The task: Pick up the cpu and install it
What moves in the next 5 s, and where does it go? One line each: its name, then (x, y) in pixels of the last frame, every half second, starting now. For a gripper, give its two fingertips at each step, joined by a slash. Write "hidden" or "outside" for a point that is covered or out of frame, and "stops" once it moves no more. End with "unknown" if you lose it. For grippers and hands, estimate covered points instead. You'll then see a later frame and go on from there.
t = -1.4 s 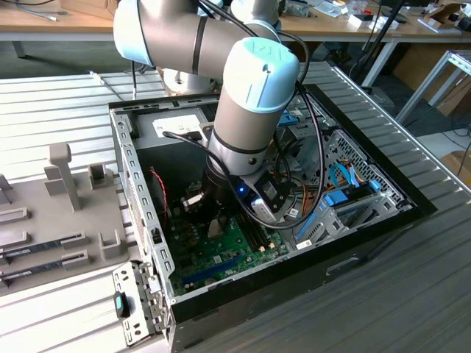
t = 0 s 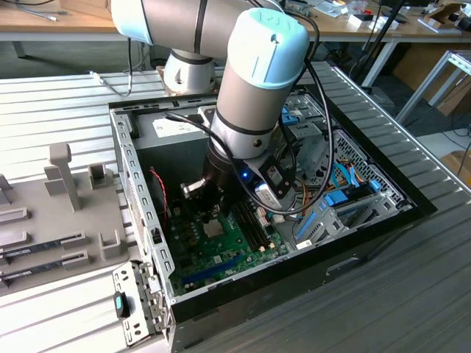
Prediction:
gripper: (224, 214)/(204, 219) (216, 216)/(211, 217) (215, 215)/(214, 215) (216, 214)/(216, 214) (221, 209)/(221, 209) (225, 204)/(225, 204) (230, 202)/(229, 202) (231, 201)/(230, 201) (231, 201)/(230, 201) (232, 201)/(232, 201) (240, 195)/(240, 195)

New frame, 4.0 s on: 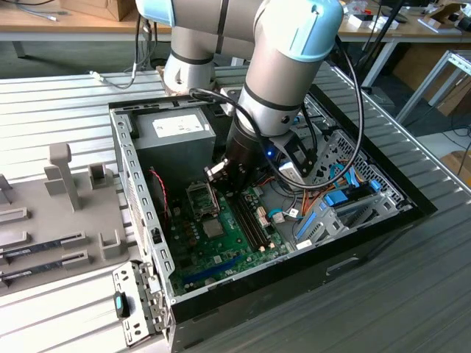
gripper: (231, 201)/(230, 201) (232, 201)/(232, 201) (240, 195)/(240, 195) (237, 181)/(236, 181) (234, 179)/(234, 179) (232, 180)/(232, 181) (231, 182)/(230, 182) (232, 183)/(232, 183) (235, 183)/(235, 183) (233, 177)/(233, 177) (230, 174)/(229, 175)

